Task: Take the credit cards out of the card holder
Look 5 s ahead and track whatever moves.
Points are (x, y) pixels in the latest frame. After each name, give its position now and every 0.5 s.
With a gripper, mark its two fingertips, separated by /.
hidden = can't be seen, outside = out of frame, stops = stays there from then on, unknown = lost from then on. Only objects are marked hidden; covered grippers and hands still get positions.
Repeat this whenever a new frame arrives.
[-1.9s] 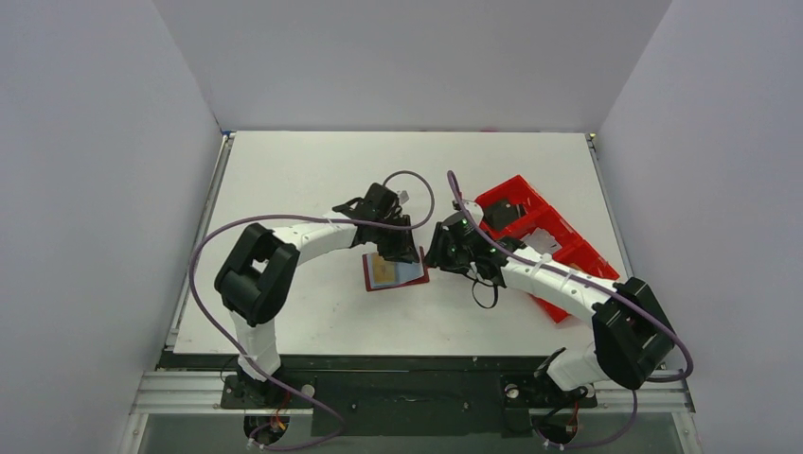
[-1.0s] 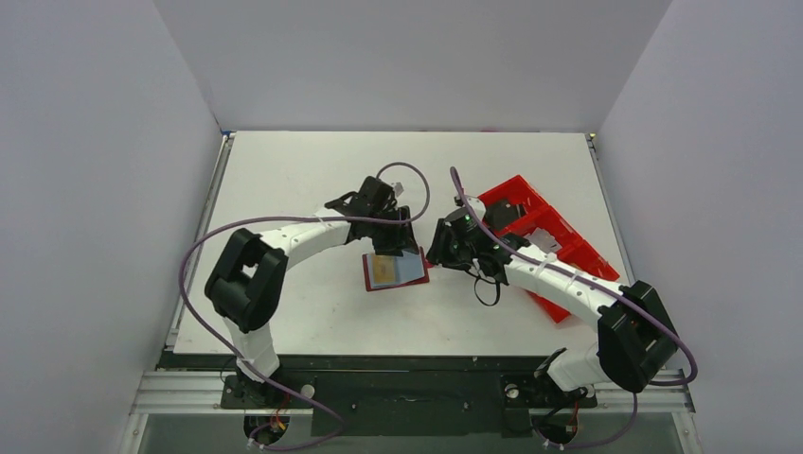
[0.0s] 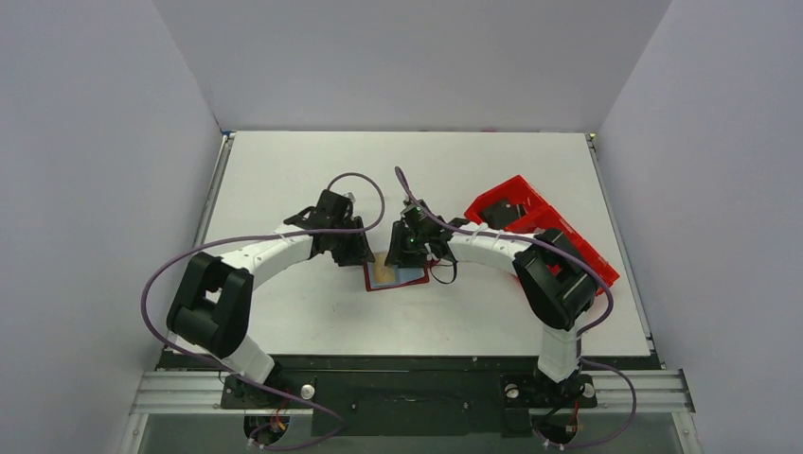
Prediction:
right gripper: (385, 263)/(395, 267) (384, 264)/(394, 268) (385, 262)/(395, 268) (388, 260)/(399, 267) (394, 260)/(402, 267) (398, 261)/(404, 267) stops

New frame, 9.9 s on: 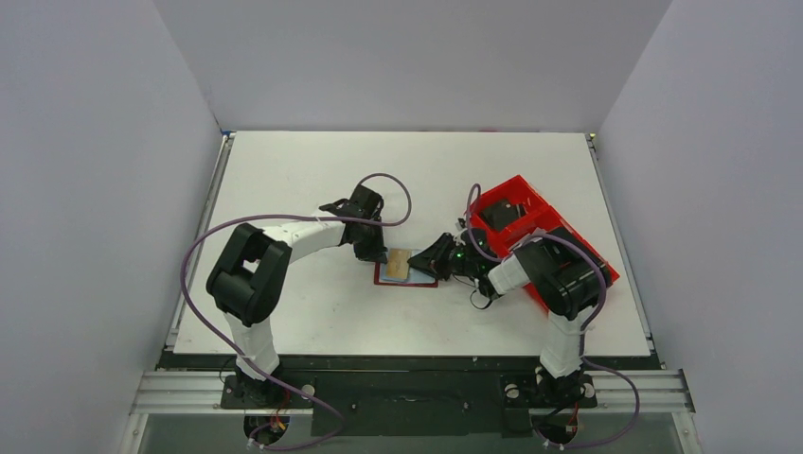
red card holder: (406, 267) (406, 267) (406, 267) (409, 267) (412, 266) (414, 267) (417, 267) (420, 268) (422, 268) stops
gold credit card: (398, 265) (398, 265) (399, 265) (403, 265) (408, 265) (412, 265) (416, 266) (419, 266) (422, 266) (424, 267) (428, 268)
right gripper: (406, 261)/(410, 266) (406, 261)/(410, 266) (406, 262)/(410, 266) (411, 263)/(415, 266) (415, 263)/(419, 267) (420, 264)/(423, 268) (423, 265)/(427, 269) (426, 267)/(430, 270) (429, 268)/(432, 272) (431, 270)/(434, 273) (434, 272)/(437, 276)

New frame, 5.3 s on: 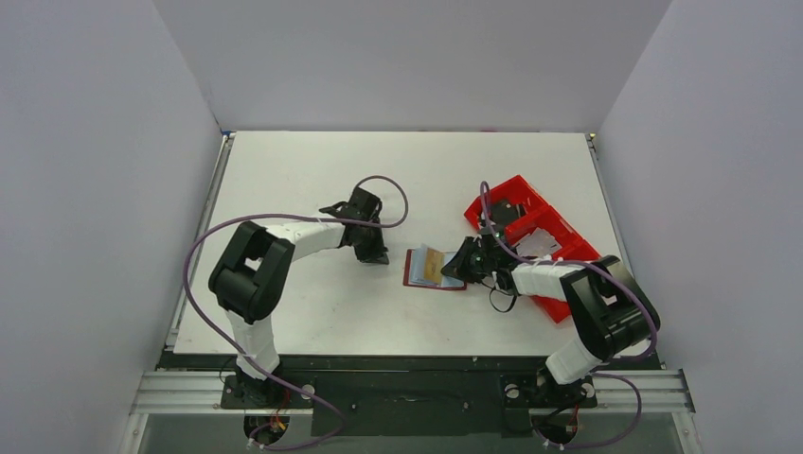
red card holder: (435, 270) (408, 272) (407, 273) (406, 273) (410, 271) (416, 271) stops
gold credit card: (434, 266) (404, 270) (403, 271) (402, 271) (408, 268) (414, 268) (415, 268) (419, 268) (428, 270) (436, 267) (440, 259)
right gripper: (440, 270)/(444, 273) (410, 272)/(414, 276) (409, 272)/(413, 276) (409, 272)/(413, 276) (416, 271)/(420, 275) (423, 272)/(426, 276) (418, 265)/(423, 270) (423, 265)/(426, 269) (433, 267)/(436, 270) (440, 263)/(444, 266) (444, 254)/(447, 258)

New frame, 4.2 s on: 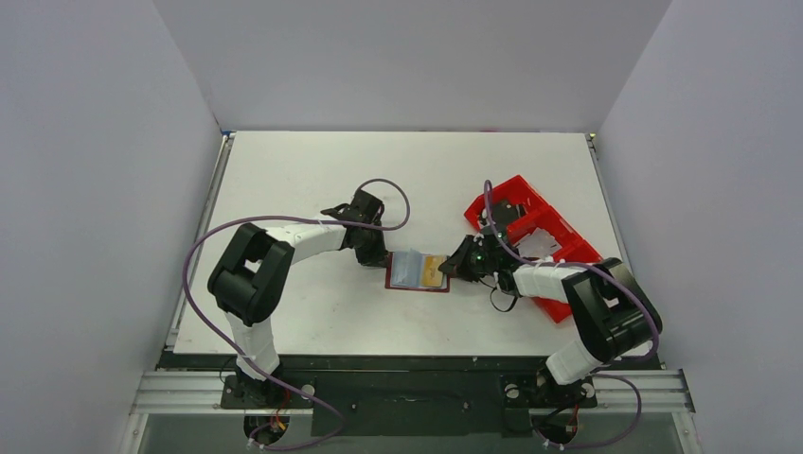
gold credit card: (434, 271) (438, 263) (442, 255) (445, 247) (426, 238) (423, 235) (429, 234) hidden hidden (572, 287) (573, 287)
left gripper: (383, 267)/(389, 265) (387, 260)/(396, 257) (392, 254)/(404, 250) (396, 247)/(411, 242) (407, 245)/(421, 239) (413, 242)/(421, 236) (413, 245)/(420, 238) (399, 252)/(408, 247) (384, 258)/(395, 256) stops
right gripper: (438, 267)/(442, 271) (442, 259)/(445, 263) (446, 251)/(449, 254) (450, 242)/(453, 246) (432, 233)/(436, 237) (421, 231)/(425, 235) (425, 230)/(429, 235) (488, 256)/(493, 260) (554, 281)/(561, 284) (559, 271)/(567, 274) (557, 262)/(566, 267)

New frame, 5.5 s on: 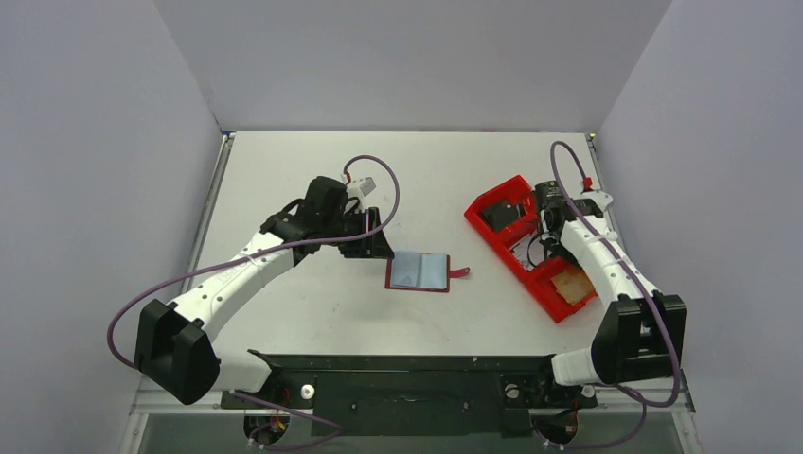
red card holder: (418, 272) (418, 272) (418, 272) (417, 272) (413, 271) (405, 271) (390, 276) (384, 282) stops
left gripper: (384, 258)/(394, 256) (369, 257)/(382, 254) (345, 256)/(357, 252) (343, 259)/(356, 255) (343, 260)/(356, 255) (346, 263)/(360, 258) (358, 270)/(371, 265) (366, 273)/(379, 268) (368, 273)/(378, 269) (375, 271)/(384, 267) (385, 267)/(397, 263)
right gripper: (550, 255)/(560, 258) (484, 249)/(497, 256) (396, 258)/(411, 263) (392, 266)/(405, 270) (393, 268)/(405, 272) (392, 272)/(402, 276) (385, 278)/(394, 282) (380, 282)/(390, 286) (382, 280)/(394, 282) (388, 274)/(400, 278) (397, 267)/(409, 272)

